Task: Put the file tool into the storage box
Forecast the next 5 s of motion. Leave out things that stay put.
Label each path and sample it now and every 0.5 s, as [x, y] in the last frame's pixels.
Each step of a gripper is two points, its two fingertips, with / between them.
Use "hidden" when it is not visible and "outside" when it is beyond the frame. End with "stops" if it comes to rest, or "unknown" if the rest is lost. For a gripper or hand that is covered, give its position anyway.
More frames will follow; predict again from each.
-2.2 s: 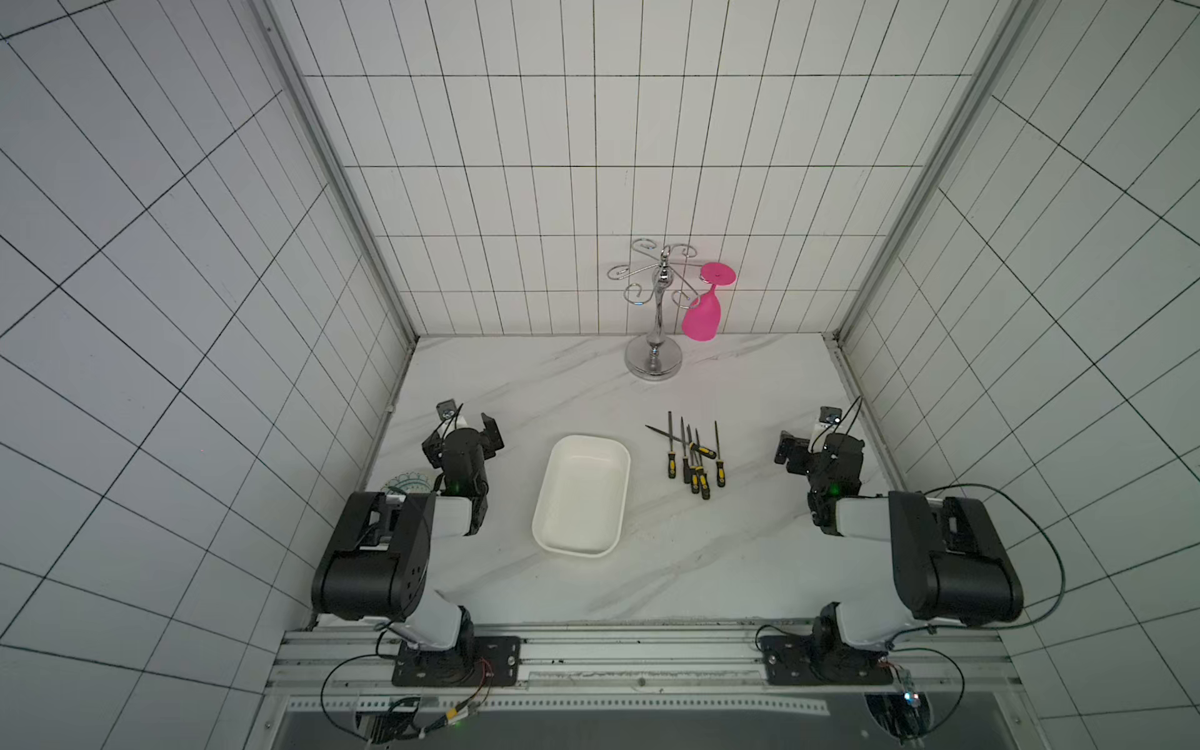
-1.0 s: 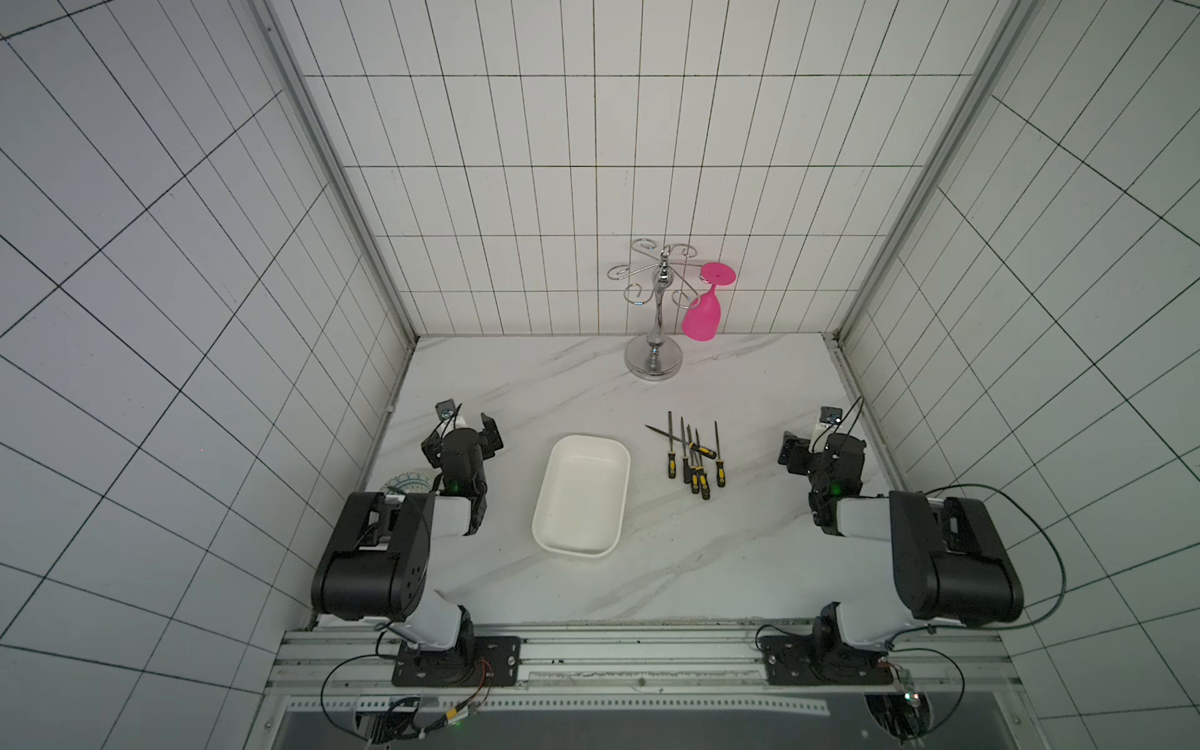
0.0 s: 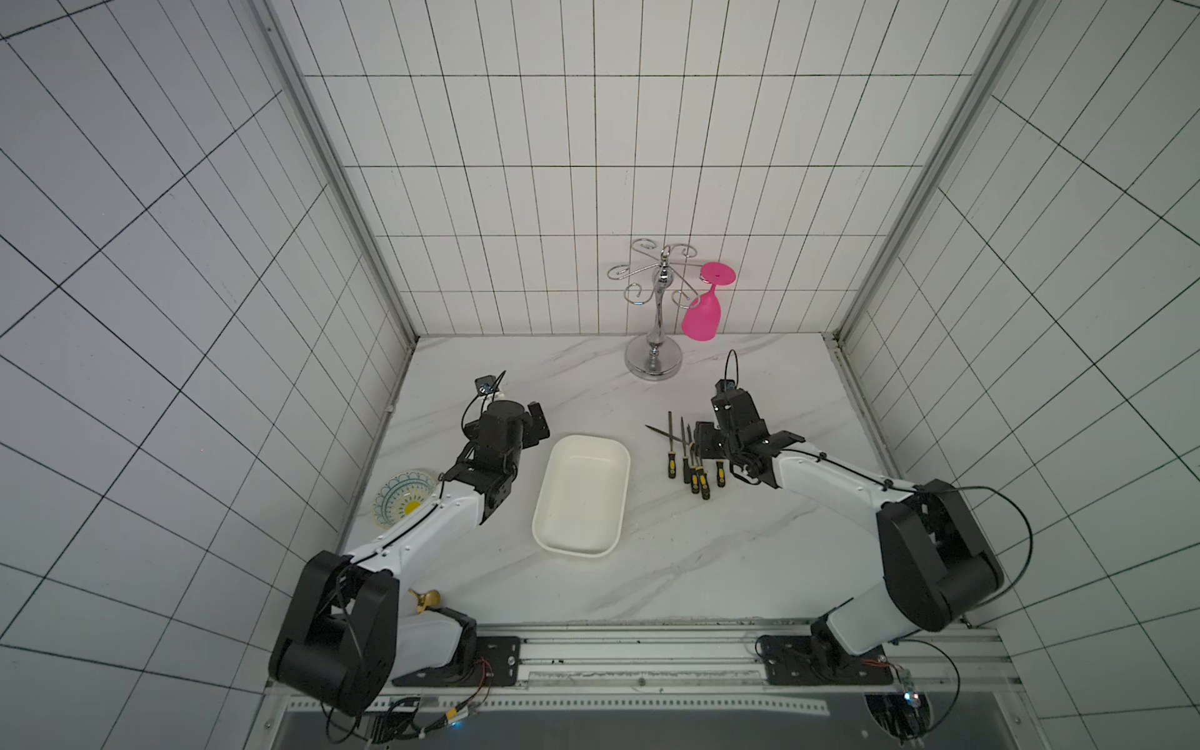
black and yellow handled file: [686, 442] [686, 442] [690, 434] [686, 420] [624, 442] [621, 442] [613, 442] [596, 501] [602, 522] stops
robot's left gripper: [490, 419]/[534, 406] [481, 419]/[526, 404] [480, 420]/[524, 404] [490, 417]/[534, 403] [572, 421]/[608, 412] [601, 428]/[621, 420] [621, 419]/[621, 418] [596, 476]/[597, 476] [602, 489]/[608, 490] [595, 479]/[610, 480] [588, 467]/[604, 467]
robot's right gripper: [695, 434]/[720, 434] [690, 451]/[714, 449] [695, 455]/[704, 454] [689, 438]/[696, 437] [638, 467]/[643, 465] [633, 468]/[638, 466] [628, 466]/[646, 457] [651, 432]/[676, 425] [671, 434]/[696, 430] [663, 456]/[686, 453] [660, 465]/[679, 461]

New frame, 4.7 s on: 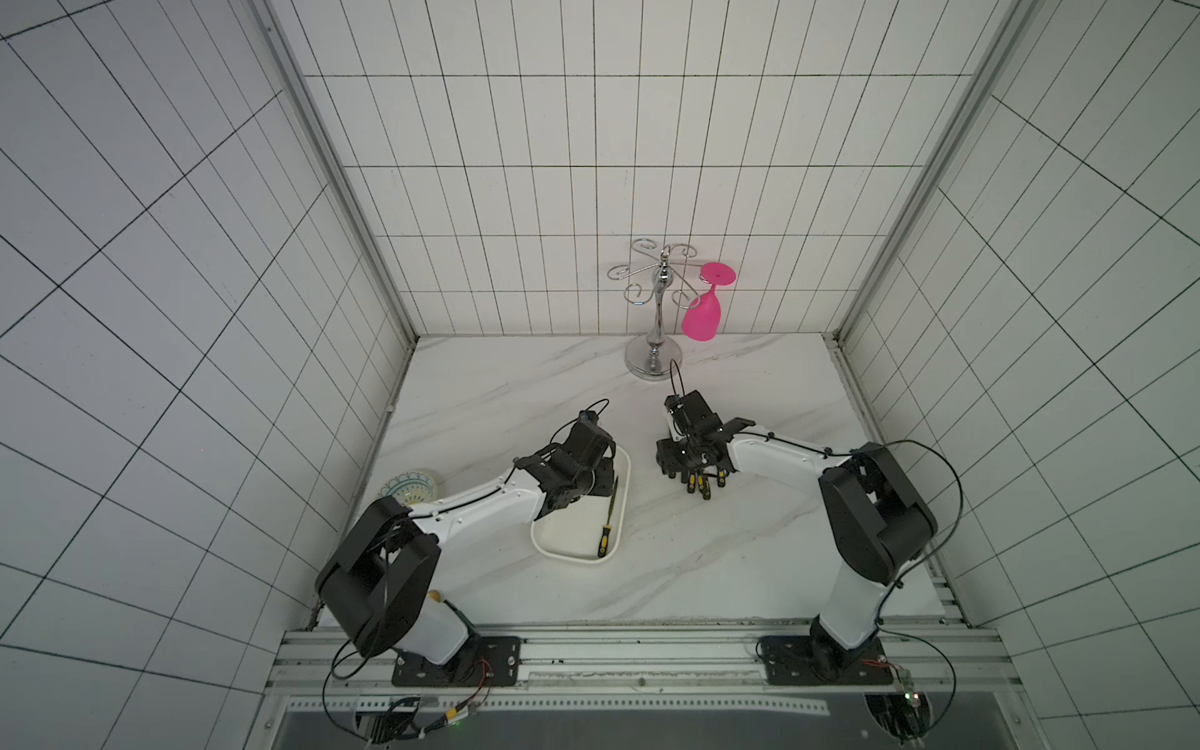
black and yellow handled file: [671, 448] [663, 447] [651, 442] [628, 445] [631, 443] [598, 447] [584, 510] stops
black and yellow handled file: [720, 457] [720, 457] [720, 457] hidden hidden hidden [720, 457] [720, 457] [720, 457] [720, 456] [671, 461]
robot's left gripper: [593, 471]/[610, 472] [581, 466]/[598, 464] [576, 454]/[596, 451] [605, 435]/[624, 431] [632, 425]/[633, 425] [601, 424]/[602, 424] [586, 493]/[587, 493] [587, 479]/[599, 481] [594, 462]/[608, 463] [586, 447]/[605, 445] [598, 441]/[618, 439]
robot's right gripper: [659, 458]/[681, 455] [663, 465]/[675, 463] [661, 466]/[667, 465] [637, 467]/[642, 464] [635, 473]/[640, 469] [647, 451]/[662, 444] [673, 442]/[690, 440] [708, 453]/[727, 455] [713, 468]/[732, 470] [722, 465]/[725, 465] [677, 460]/[681, 460]

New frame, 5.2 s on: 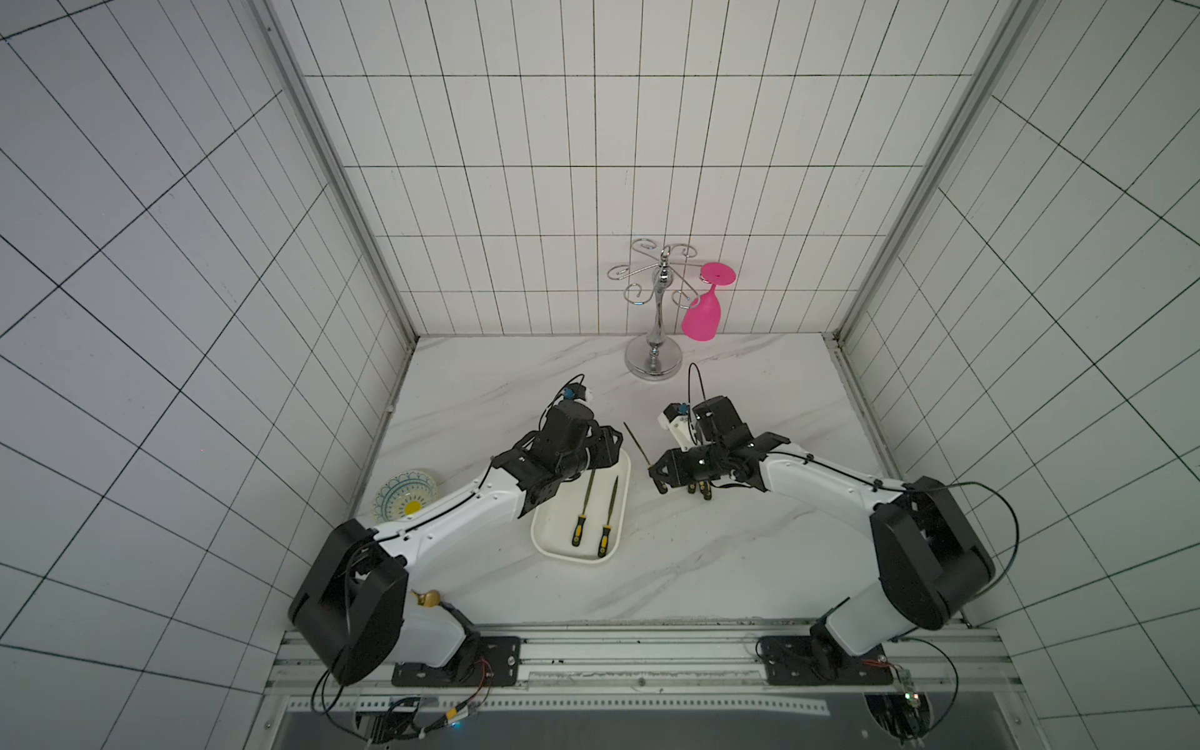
black and yellow handled file: [647, 463] [635, 456] [631, 450] [621, 452] [592, 492] [591, 504] stops
robot's left gripper: [601, 440]/[621, 437] [605, 441]/[625, 438] [627, 431]/[631, 430] [626, 430]/[628, 430] [599, 466]/[601, 466] [600, 482]/[615, 482] stops
robot's right gripper: [652, 472]/[655, 472] [638, 464]/[641, 463] [632, 469]/[635, 467] [630, 464]/[643, 458] [640, 442]/[656, 436] [664, 439]/[684, 438] [685, 471]/[703, 470] [691, 478]/[705, 476] [699, 477]/[714, 476] [704, 475]/[720, 475] [711, 468]/[725, 470]

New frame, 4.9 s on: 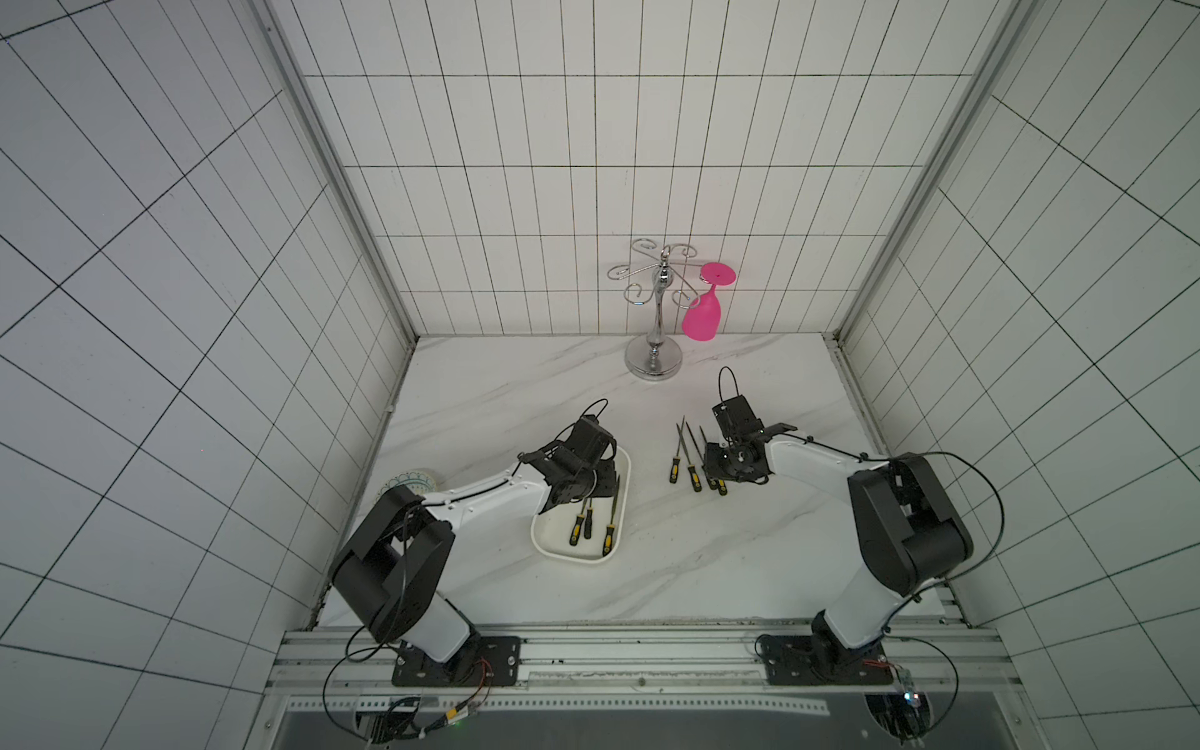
black and yellow handled file: [688, 461] [688, 461] [688, 461] [688, 461] [691, 459] [693, 450] [692, 441] [660, 443] [647, 446] [624, 456] [602, 510]
robot's left gripper: [598, 479]/[613, 479] [598, 479]/[613, 479] [598, 479]/[614, 479] [599, 479]/[614, 479] [596, 475]/[612, 475] [604, 459]/[623, 456] [622, 446]/[641, 444] [635, 441]/[652, 438] [655, 432]/[656, 432] [632, 442]/[633, 442] [609, 493]/[610, 493]
robot's right gripper: [710, 469]/[724, 470] [717, 471]/[732, 474] [711, 467]/[726, 471] [686, 477]/[700, 477] [693, 473]/[698, 472] [709, 462]/[715, 461] [688, 455]/[693, 454] [651, 466]/[655, 465] [649, 463]/[653, 462] [648, 458]/[661, 452] [649, 456]/[662, 451]

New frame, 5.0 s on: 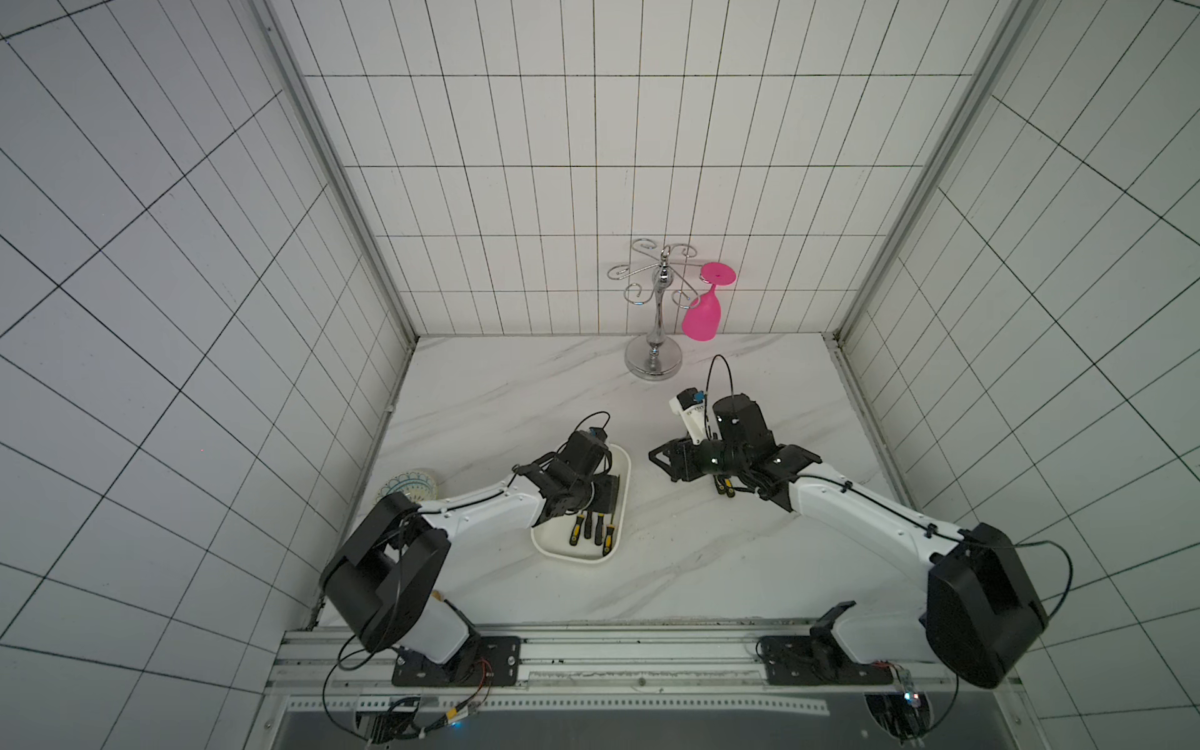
black and yellow handled file: [681, 454] [681, 454] [680, 453] [671, 448] [660, 424] [628, 439] [627, 442] [584, 472] [557, 503] stops
robot's left gripper: [609, 493]/[610, 493] [606, 488]/[621, 491] [608, 474]/[626, 477] [604, 467]/[625, 469] [613, 449]/[635, 448] [627, 441]/[646, 440] [648, 429]/[649, 429] [588, 465]/[590, 465] [555, 500]/[569, 502] [571, 469]/[593, 470] [580, 460]/[602, 460]
robot's right gripper: [649, 456]/[662, 451] [662, 460]/[679, 457] [667, 469]/[685, 467] [678, 469]/[684, 468] [665, 448]/[670, 447] [642, 468]/[647, 466] [642, 465]/[649, 462] [642, 463]/[657, 456] [649, 460]/[665, 453] [688, 451]/[708, 449] [700, 476]/[719, 474]

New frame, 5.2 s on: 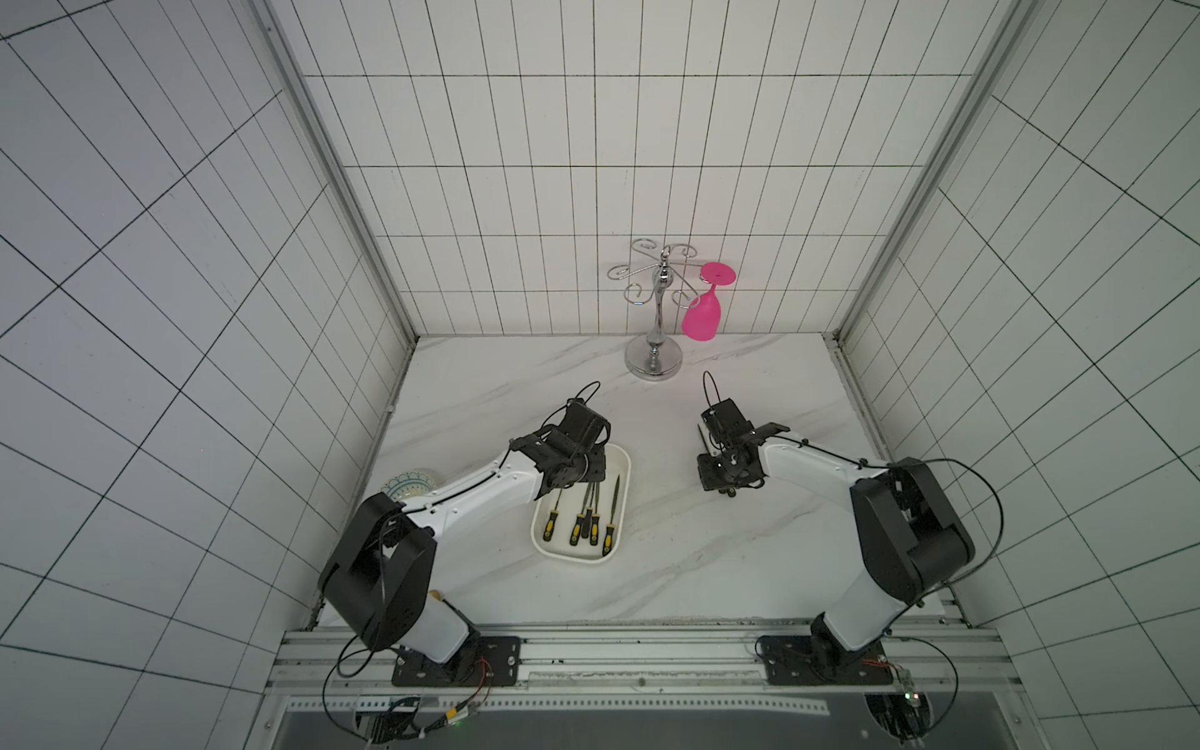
black and yellow handled file: [713, 465] [711, 463] [681, 442] [641, 452] [645, 450] [616, 462] [577, 492] [563, 508] stops
black and yellow handled file: [720, 467] [726, 467] [726, 467] [726, 467] [726, 467] [726, 467] [726, 467] [726, 467] [726, 467] [704, 469] [679, 471]
robot's left gripper: [579, 463]/[601, 462] [580, 462]/[603, 461] [605, 438]/[628, 436] [618, 435]/[640, 433] [645, 431]/[647, 430] [624, 438]/[625, 438] [576, 473]/[579, 473] [570, 475]/[585, 476] [576, 465]/[592, 466] [582, 455]/[603, 454] [600, 450]/[622, 448]
robot's right gripper: [702, 480]/[721, 478] [710, 481]/[718, 481] [683, 460]/[689, 460] [648, 471]/[652, 470] [647, 472]/[651, 471] [643, 472]/[660, 465] [650, 464]/[669, 460] [683, 447]/[707, 445] [721, 470]/[750, 470] [723, 476]/[726, 476] [648, 492]/[651, 491]

